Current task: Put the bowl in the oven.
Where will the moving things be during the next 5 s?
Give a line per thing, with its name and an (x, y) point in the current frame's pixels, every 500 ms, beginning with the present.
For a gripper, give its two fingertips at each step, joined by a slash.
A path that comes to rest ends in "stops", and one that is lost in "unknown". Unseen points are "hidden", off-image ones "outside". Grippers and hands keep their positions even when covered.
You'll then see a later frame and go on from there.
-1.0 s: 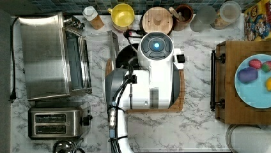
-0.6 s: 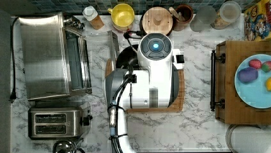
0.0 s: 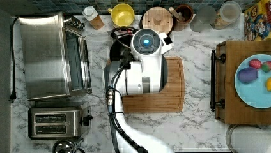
black bowl: (127, 52) (108, 56) (85, 59) hidden hidden hidden hidden hidden hidden hidden hidden
gripper: (146, 59)/(143, 58) (128, 59)/(124, 59) (111, 62)/(108, 62) (90, 64)/(87, 64) (86, 61)/(82, 60) (83, 60)/(80, 60) (84, 59)/(81, 59) (86, 61)/(79, 60) (86, 60)/(75, 57) (84, 56)/(72, 51) (86, 52)/(74, 48)

